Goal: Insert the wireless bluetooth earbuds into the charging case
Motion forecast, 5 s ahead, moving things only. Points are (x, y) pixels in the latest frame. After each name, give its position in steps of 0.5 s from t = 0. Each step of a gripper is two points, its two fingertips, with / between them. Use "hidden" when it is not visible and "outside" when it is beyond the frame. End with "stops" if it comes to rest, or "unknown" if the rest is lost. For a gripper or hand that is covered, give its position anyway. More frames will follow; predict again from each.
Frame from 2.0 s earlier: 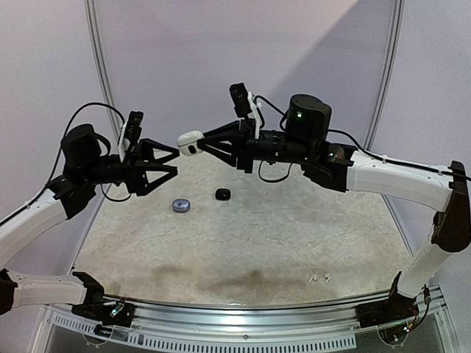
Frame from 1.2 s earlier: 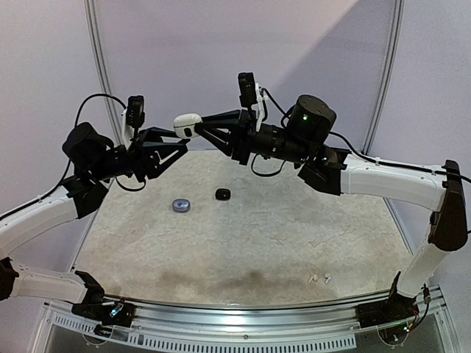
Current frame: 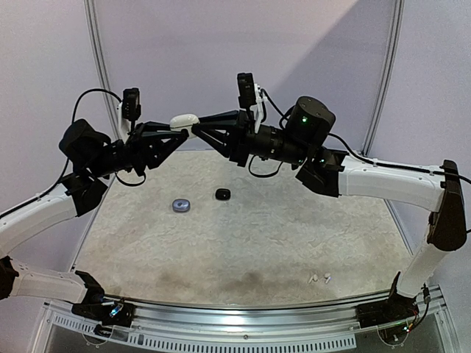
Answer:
white charging case: (185, 126) (188, 138) (189, 153) (193, 182) (194, 180) (194, 177) (193, 175) (192, 173) (192, 171) stops
robot's left gripper: (187, 129)/(186, 133) (189, 141)/(189, 147) (189, 155)/(189, 163) (193, 181)/(192, 189) (194, 181)/(193, 188) (194, 178)/(193, 185) (193, 176)/(193, 183) (192, 174)/(191, 187) (190, 171)/(190, 176) (192, 174)/(191, 184) (194, 170)/(193, 176)
robot's right gripper: (193, 126)/(194, 122) (191, 147)/(200, 132) (189, 160)/(197, 145) (192, 144)/(201, 130) (190, 158)/(203, 134) (196, 175)/(198, 163) (196, 176)/(197, 170) (196, 171)/(197, 166) (196, 173)/(197, 167) (197, 168)/(197, 162) (197, 167)/(197, 161)

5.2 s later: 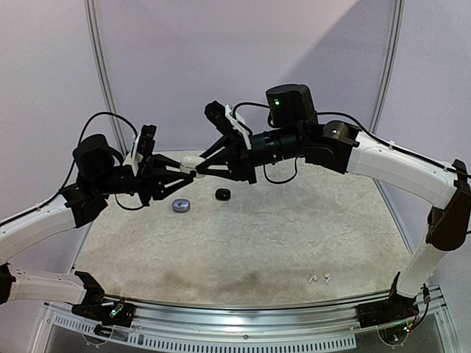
white charging case: (193, 166) (193, 167) (193, 166) (193, 168) (193, 171) (192, 171) (188, 166) (184, 161) (181, 156) (178, 157) (177, 163)
robot's left gripper: (194, 171)/(193, 177) (194, 170)/(193, 178) (194, 170)/(193, 176) (193, 172)/(193, 179) (192, 178)/(192, 186) (192, 177)/(192, 182) (186, 167)/(188, 171) (183, 165)/(184, 169) (180, 162)/(181, 166) (177, 164)/(179, 168) (177, 169)/(178, 172)
robot's right gripper: (197, 167)/(197, 161) (197, 167)/(198, 161) (197, 168)/(198, 160) (195, 167)/(198, 157) (196, 161)/(200, 150) (191, 155)/(197, 143) (213, 119)/(230, 111) (301, 212)/(332, 211) (336, 231)/(364, 239) (340, 256)/(360, 263) (329, 267)/(343, 272)

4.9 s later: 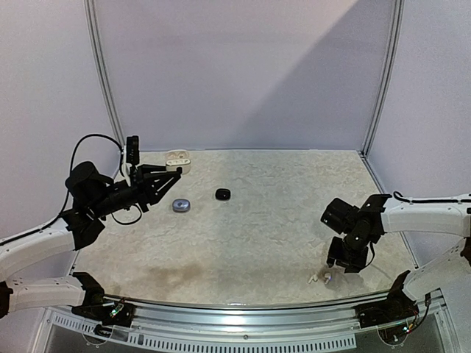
white earbud: (327, 278) (327, 278) (330, 279) (301, 245) (263, 201) (208, 164) (181, 155) (174, 152) (175, 154) (175, 156) (177, 160)
robot's right gripper: (331, 266)/(345, 270) (325, 272)/(338, 275) (327, 276)/(336, 277) (326, 277)/(331, 277) (298, 217)/(303, 217) (201, 160)/(206, 156) (172, 153)/(177, 147) (173, 147)/(178, 141) (175, 149)/(180, 143) (176, 151)/(180, 145) (177, 155)/(181, 149)

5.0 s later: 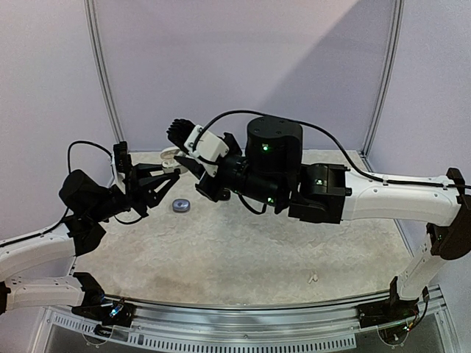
robot's right gripper: (177, 155)/(181, 149) (177, 157)/(182, 149) (176, 156)/(182, 146) (175, 155)/(182, 145) (174, 151)/(182, 140) (173, 150)/(185, 135) (166, 153)/(185, 132) (189, 99)/(223, 87) (297, 202)/(327, 209) (309, 272)/(326, 279) (308, 276)/(319, 283)

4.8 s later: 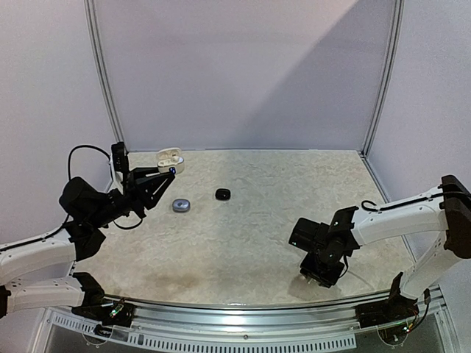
white earbud: (312, 279) (313, 279) (315, 279) (316, 279) (317, 279) (317, 279) (317, 280) (316, 280) (316, 280) (310, 270) (262, 188)
robot's right gripper: (308, 276)/(320, 283) (308, 278)/(321, 284) (313, 283)/(327, 286) (308, 278)/(327, 281) (307, 272)/(326, 275) (311, 275)/(325, 277) (312, 276)/(323, 276) (312, 276)/(318, 275) (312, 277)/(320, 277) (312, 279)/(317, 279) (283, 222)/(288, 222)

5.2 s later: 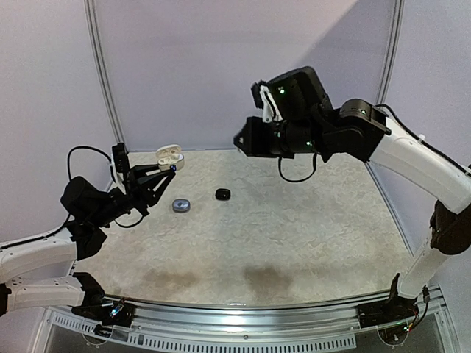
white charging case: (170, 158) (169, 154) (168, 152) (168, 150) (168, 150) (171, 152) (172, 156) (174, 157) (179, 168) (185, 183) (190, 180)
white earbud: (238, 148) (201, 139) (181, 144) (160, 150) (159, 151) (162, 154) hidden hidden hidden hidden hidden
robot's left gripper: (171, 164)/(173, 169) (168, 157)/(171, 161) (166, 155)/(169, 160) (167, 155)/(171, 159) (168, 155)/(171, 160) (170, 158)/(173, 163) (172, 162)/(175, 166) (174, 164)/(177, 168) (174, 166)/(177, 170) (181, 184)/(184, 192) (185, 179)/(188, 186)
robot's right gripper: (235, 141)/(240, 142) (156, 123)/(162, 122) (154, 137)/(159, 135) (160, 140)/(165, 138) (157, 145)/(162, 143) (160, 146)/(165, 145) (163, 152)/(171, 149) (166, 149)/(178, 144) (163, 153)/(180, 145) (175, 136)/(195, 132) (219, 207)/(239, 200)

